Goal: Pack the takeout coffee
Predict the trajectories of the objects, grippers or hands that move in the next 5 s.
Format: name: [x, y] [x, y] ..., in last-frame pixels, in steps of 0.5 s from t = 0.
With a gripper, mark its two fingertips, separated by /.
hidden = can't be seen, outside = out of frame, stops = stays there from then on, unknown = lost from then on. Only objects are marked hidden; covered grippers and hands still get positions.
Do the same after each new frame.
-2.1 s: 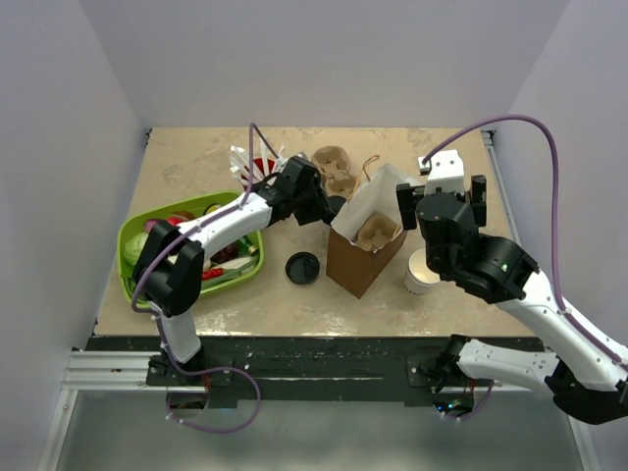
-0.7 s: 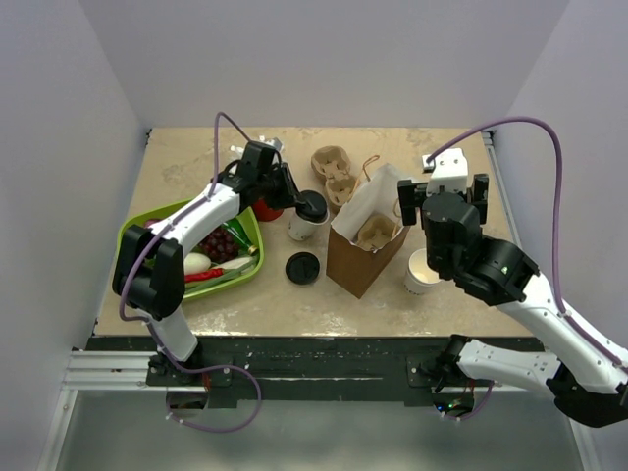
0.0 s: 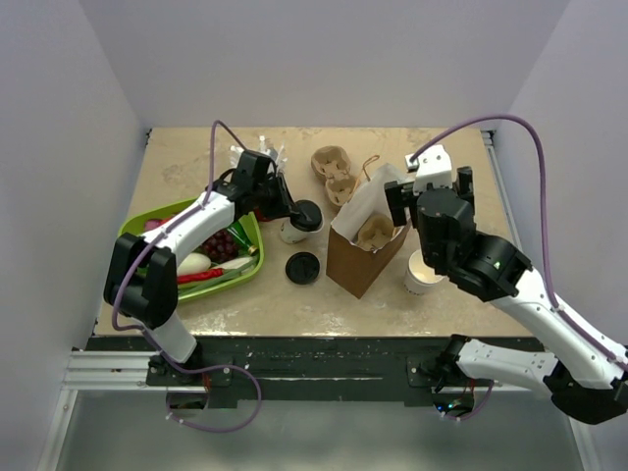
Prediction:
white paper cup: [300, 226] [284, 232] [280, 232] [278, 231] stops
black cup lid: [305, 216] [292, 222] [285, 223] [278, 224] stops
robot's left gripper: [292, 213]/[298, 211] [278, 219]/[284, 217] [272, 220]/[278, 218] [263, 223]/[269, 221] [259, 224]/[265, 221] stops
robot's right gripper: [403, 192]/[449, 182] [323, 183]/[358, 155] [290, 202]/[321, 185] [287, 202]/[316, 193] [281, 214]/[307, 208] [278, 220]/[305, 220] [269, 216]/[294, 220] [271, 213]/[297, 216] [293, 210]/[312, 210] [289, 219]/[303, 217] [291, 223]/[292, 223]

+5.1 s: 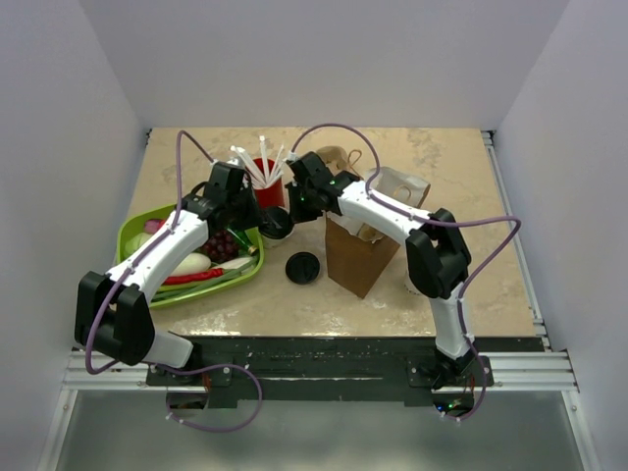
white paper cup: [277, 228] [287, 227] [295, 225] stops
black cup lid: [276, 223] [284, 222] [289, 220] [293, 214] [298, 211] [297, 215] [299, 213] [300, 213] [300, 217] [299, 220] [295, 220]
robot's left gripper: [259, 223]/[266, 221] [270, 225]/[276, 222] [275, 221]/[280, 219] [279, 213]/[284, 210] [285, 208]/[290, 207] [282, 215]/[288, 213] [286, 212]/[291, 210] [287, 212]/[292, 210] [287, 217]/[292, 215] [284, 217]/[292, 214] [279, 217]/[294, 210]
robot's right gripper: [291, 222]/[291, 222] [304, 219]/[305, 219] [305, 210]/[312, 208] [310, 194]/[334, 190] [308, 183]/[335, 180] [299, 211]/[323, 207] [299, 205]/[325, 202] [296, 200]/[321, 199] [298, 213]/[320, 211] [298, 215]/[317, 214] [299, 219]/[313, 218]

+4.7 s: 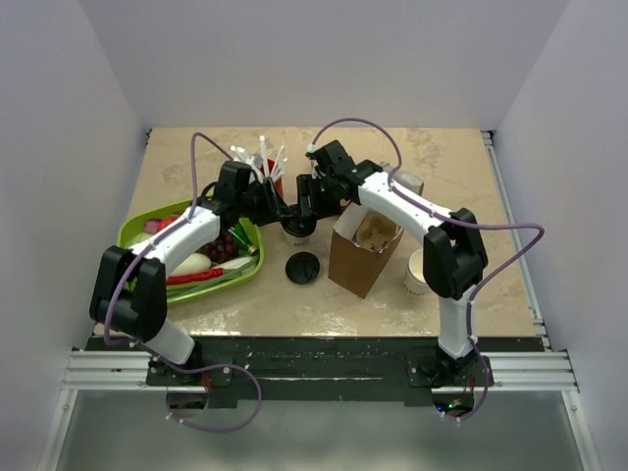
white paper cup: [298, 226] [293, 223] [290, 220] [288, 218] [287, 218] [286, 217] [285, 214] [283, 213] [277, 213] stops
black cup lid: [298, 221] [292, 219] [289, 214] [288, 212] [287, 211] [286, 210] [285, 208] [283, 208] [280, 210] [273, 213] [269, 214]
robot's left gripper: [283, 217]/[292, 213] [275, 215]/[295, 207] [265, 207]/[291, 199] [261, 210]/[285, 202] [263, 217]/[284, 209] [266, 215]/[283, 209] [269, 212]/[281, 208] [270, 212]/[279, 208] [271, 210]/[277, 207] [269, 215]/[274, 212] [257, 217]/[262, 214]
robot's right gripper: [298, 219]/[316, 217] [300, 218]/[311, 218] [300, 213]/[308, 213] [297, 212]/[307, 212] [296, 209]/[306, 209] [294, 209]/[304, 209] [291, 207]/[302, 207] [289, 205]/[306, 204] [288, 202]/[307, 201] [288, 193]/[307, 192] [290, 200]/[306, 200]

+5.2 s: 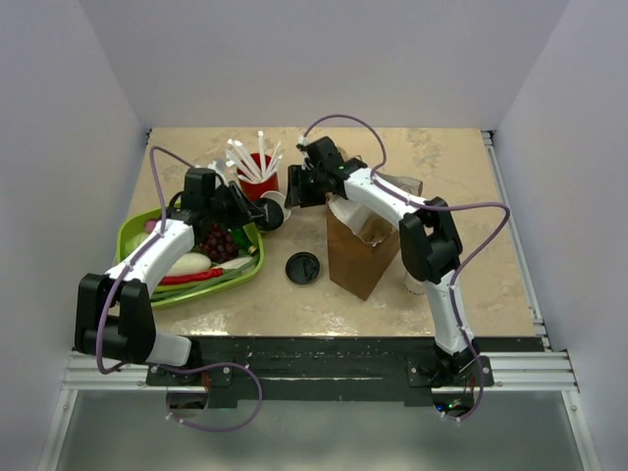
white paper cup: [274, 211] [273, 207] [289, 167] [291, 171] [278, 237] [292, 308] [287, 295] [289, 284] stops
black cup lid: [268, 214] [271, 214] [272, 207] [247, 210] [213, 214] [208, 212] [219, 225] [242, 244] [267, 258] [284, 272] [284, 273]
robot's left gripper: [258, 217]/[262, 213] [263, 215]/[267, 212] [263, 208]/[267, 207] [239, 214]/[244, 212] [205, 223]/[211, 220] [201, 216]/[207, 213] [209, 230]/[215, 227] [234, 247]/[239, 245] [261, 258]/[264, 257] [276, 273]/[279, 271] [275, 272]/[279, 271]
robot's right gripper: [286, 206]/[300, 206] [287, 205]/[287, 205] [306, 164]/[306, 164] [321, 148]/[322, 148] [288, 251]/[288, 250] [305, 296]/[305, 296] [303, 277]/[303, 276] [296, 271]/[312, 262] [306, 238]/[339, 219] [303, 239]/[336, 218] [302, 240]/[334, 219]

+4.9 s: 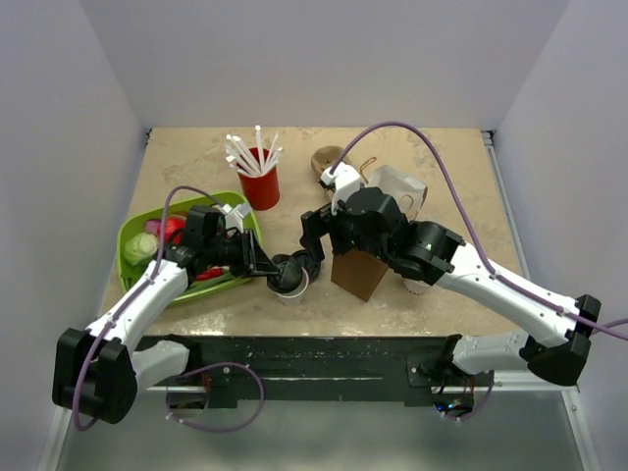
robot's left gripper: [275, 272]/[279, 271] [273, 275]/[278, 273] [269, 273]/[277, 271] [267, 271]/[276, 269] [257, 266]/[279, 260] [256, 264]/[280, 260] [260, 271]/[282, 266] [265, 275]/[286, 271] [268, 278]/[286, 275] stops
robot's right gripper: [302, 240]/[335, 219] [299, 241]/[332, 221] [290, 244]/[321, 223] [288, 252]/[317, 230] [280, 272]/[301, 242] [303, 308]/[319, 278] [308, 311]/[323, 283] [299, 307]/[313, 281] [297, 306]/[310, 281] stops

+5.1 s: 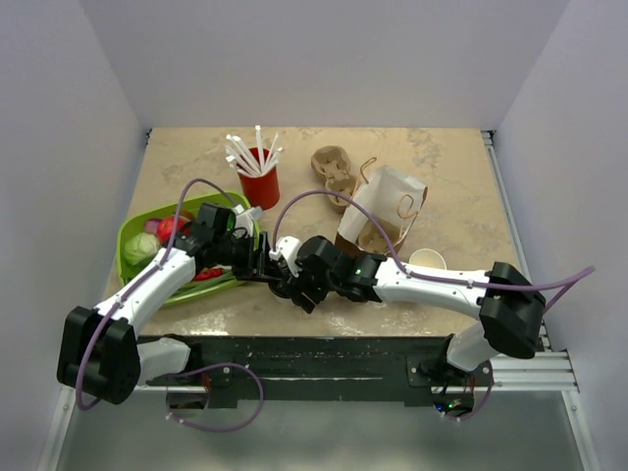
robot's left gripper: [271, 280]/[284, 277] [272, 279]/[283, 277] [270, 280]/[282, 278] [270, 281]/[282, 279] [270, 281]/[282, 279] [268, 283]/[280, 280] [267, 286]/[279, 283] [264, 284]/[275, 281] [260, 282]/[272, 278] stops
robot's right gripper: [295, 302]/[307, 280] [294, 301]/[308, 278] [295, 300]/[315, 274] [287, 271]/[311, 257] [293, 279]/[311, 269] [291, 282]/[306, 279] [293, 283]/[296, 283] [289, 276]/[307, 273] [293, 288]/[310, 288] [279, 278]/[297, 281] [279, 280]/[293, 283]

